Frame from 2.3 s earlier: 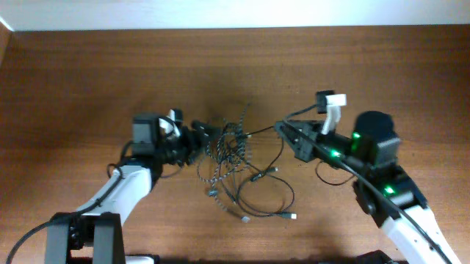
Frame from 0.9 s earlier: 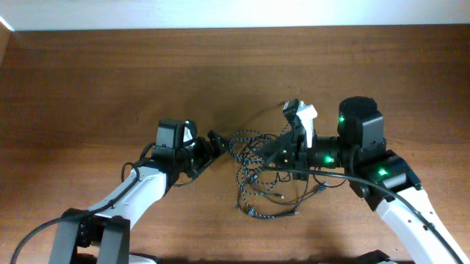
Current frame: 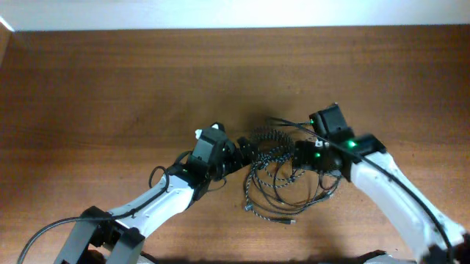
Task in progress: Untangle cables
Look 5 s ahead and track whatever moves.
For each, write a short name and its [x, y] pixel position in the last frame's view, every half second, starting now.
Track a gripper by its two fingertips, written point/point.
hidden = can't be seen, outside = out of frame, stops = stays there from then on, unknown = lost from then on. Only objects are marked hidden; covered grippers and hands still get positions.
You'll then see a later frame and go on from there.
black-and-white braided cable: [273, 163] [241, 153] [248, 153] [254, 155] [216, 169] [178, 183] [211, 178] [288, 167] [267, 184] [251, 189] [261, 171]
thin black cable: [295, 186] [269, 170] [270, 170] [272, 172] [245, 179] [217, 186] [239, 190] [294, 197] [272, 212] [257, 219] [258, 200]
thin black cable: [279, 177] [257, 163] [258, 161] [261, 166] [218, 175] [175, 185] [189, 182] [220, 177] [242, 194] [246, 200] [231, 173]
robot's left gripper: [233, 161]/[257, 147] [197, 153]/[211, 138] [210, 149]/[239, 158] [218, 143]/[245, 143] [228, 143]/[228, 143] [120, 172]/[121, 172] [134, 161]/[134, 161] [132, 188]/[132, 188] [162, 155]/[186, 146] [204, 160]/[230, 182] [177, 134]/[177, 134]
robot's right gripper: [295, 157]/[324, 163] [286, 156]/[286, 156] [286, 157]/[286, 157] [287, 161]/[288, 161] [287, 158]/[288, 158] [301, 162]/[316, 169] [187, 199]/[193, 171] [315, 144]/[315, 144] [273, 166]/[274, 166] [260, 166]/[260, 166] [276, 170]/[277, 169]

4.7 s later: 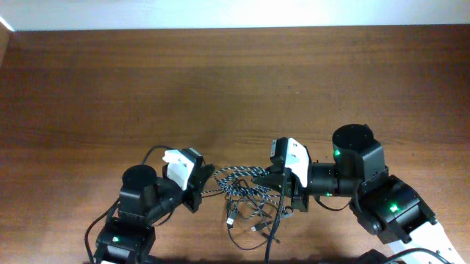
black-and-white braided cable: [246, 188] [270, 160] [273, 155] [246, 170] [227, 142] [217, 141] [218, 143] [234, 127] [267, 130] [276, 153] [273, 137]
thin black cable: [253, 219] [261, 188] [261, 192] [252, 203] [244, 191] [276, 180] [292, 176] [287, 174] [314, 168] [335, 161] [316, 142]
thin black cable: [242, 199] [224, 155] [232, 160] [210, 173] [203, 171] [204, 165] [206, 158] [210, 148] [239, 143] [250, 148] [261, 144]
robot's left gripper: [209, 167]/[218, 174] [172, 145]/[172, 145] [236, 149]/[251, 173] [218, 126]/[219, 126] [212, 122]/[212, 122] [188, 144]/[190, 144] [187, 158]/[207, 141] [233, 101]/[233, 101] [254, 125]/[254, 124] [213, 153]/[223, 133] [252, 117]/[252, 117]
robot's right gripper: [253, 176]/[253, 175] [289, 148]/[290, 148] [283, 153]/[283, 152] [256, 179]/[260, 165] [233, 178]/[241, 156] [369, 147]/[370, 147] [276, 162]/[312, 160] [260, 171]/[290, 166] [295, 147]/[296, 147] [350, 146]/[362, 149] [321, 166]/[334, 169]

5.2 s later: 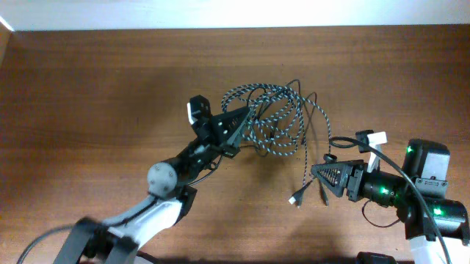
black-and-white braided cable: [275, 120] [263, 139] [256, 132] [252, 156] [219, 172] [223, 175] [223, 173] [222, 170] [222, 170] [222, 171] [224, 173]
thin black cable: [303, 132] [298, 147] [296, 142] [335, 116] [402, 113] [448, 122] [466, 152] [466, 151] [466, 157] [467, 172] [466, 180]
thin black cable: [270, 139] [270, 150] [267, 150] [276, 146] [235, 152] stops
robot's left gripper: [252, 111]/[252, 111] [262, 148]/[262, 149] [250, 125]/[250, 125] [264, 150]/[264, 150] [182, 164]/[182, 164] [197, 169]/[197, 169] [198, 165]/[198, 165] [198, 162]/[198, 162] [196, 162]/[196, 162] [197, 165]/[197, 165] [181, 169]/[215, 172]
robot's right gripper: [313, 169]/[324, 167] [291, 147]/[298, 139] [283, 113]/[285, 122] [303, 94]/[303, 94] [397, 82]/[397, 82] outside outside outside outside outside [412, 47]/outside

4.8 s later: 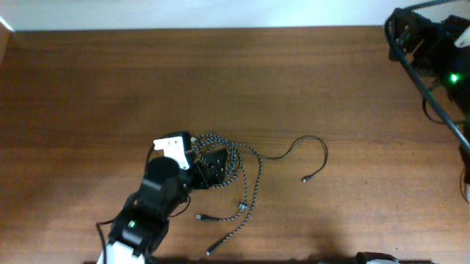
black-and-white braided cable: [223, 172] [226, 175] [225, 163] [253, 98] [252, 119] [252, 140] [258, 151] [259, 151] [257, 149] [250, 147] [248, 143]
thin black cable: [238, 153] [238, 153] [238, 153] [253, 139] [253, 158] [253, 176] [261, 189] [267, 174] [265, 161] [253, 150] [247, 148]
robot's left gripper: [196, 155]/[226, 151] [228, 147]/[236, 129] [221, 148]/[221, 148] [250, 107]/[250, 107] [245, 124]/[245, 124] [215, 132]/[218, 160] [251, 132]/[251, 133] [231, 130]/[231, 131] [248, 140]/[249, 143] [226, 152]/[243, 141] [172, 180]/[191, 155]
robot's right gripper: [395, 15]/[446, 20] [401, 128]/[462, 118] [393, 129]/[448, 121] [340, 99]/[367, 98] [274, 116]/[275, 116] [303, 133]/[303, 133] [296, 132]/[305, 132] [291, 146]/[310, 150] [268, 118]/[268, 118] [259, 136]/[275, 139] [228, 154]/[246, 146]

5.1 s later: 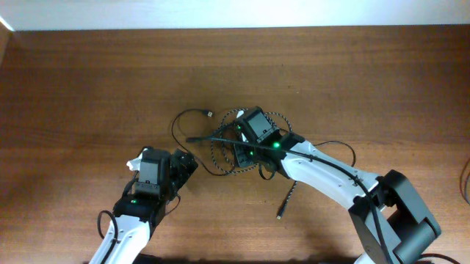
black-and-white braided cable: [248, 142] [246, 142] [260, 168] [254, 173] [200, 158] [206, 180] [209, 183] [207, 183] [202, 177] [196, 171] [194, 168]
thin black cable: [246, 148] [246, 148] [271, 155] [279, 160] [285, 158] [279, 180] [294, 188] [305, 185] [315, 181] [326, 177] [330, 177]
robot's left gripper: [172, 181]/[191, 156] [171, 181]/[190, 156] [170, 182]/[190, 157] [239, 174]/[242, 172] [127, 135]/[127, 135] [134, 183]/[140, 156] [207, 186]/[214, 175] [214, 146]/[220, 140] [202, 183]/[219, 170] [167, 167]/[183, 147] [166, 167]/[183, 146]
robot's right gripper: [232, 151]/[248, 146] [228, 147]/[241, 146] [279, 132]/[279, 132] [290, 147]/[290, 147] [359, 148]/[359, 148] [330, 144]/[349, 157] [257, 176]/[283, 171] [240, 204]/[260, 192] [322, 170]/[322, 170] [268, 172]/[280, 156] [229, 187]/[231, 171]

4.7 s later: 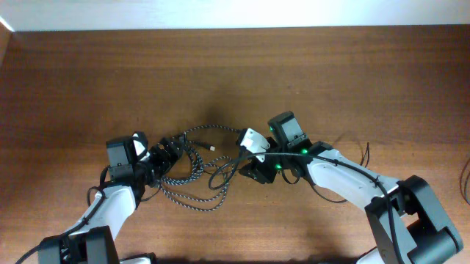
black-and-white braided cable: [194, 169] [194, 167] [194, 166] [195, 164] [194, 165] [193, 165] [191, 164] [204, 154] [252, 143] [311, 135] [335, 132]
thin black cable: [330, 176] [330, 177] [330, 179] [330, 180] [399, 145] [422, 87] [429, 84] [436, 101] stops
robot's left gripper: [166, 167]/[183, 146] [166, 168]/[183, 146] [164, 170]/[181, 148] [164, 171]/[181, 148] [163, 171]/[180, 149] [162, 170]/[180, 148] [167, 166]/[184, 146] [159, 191]/[172, 168] [267, 83]/[267, 83] [221, 132]/[257, 132] [80, 244]/[127, 225]
robot's right gripper: [240, 172]/[246, 156] [230, 172]/[230, 172] [357, 162]/[359, 163] [349, 187]/[368, 218] [456, 59]/[456, 59] [432, 45]/[433, 45] outside [356, 9]/[377, 14] [354, 16]/[374, 23] [364, 15]/[381, 24] [338, 26]/[341, 25]

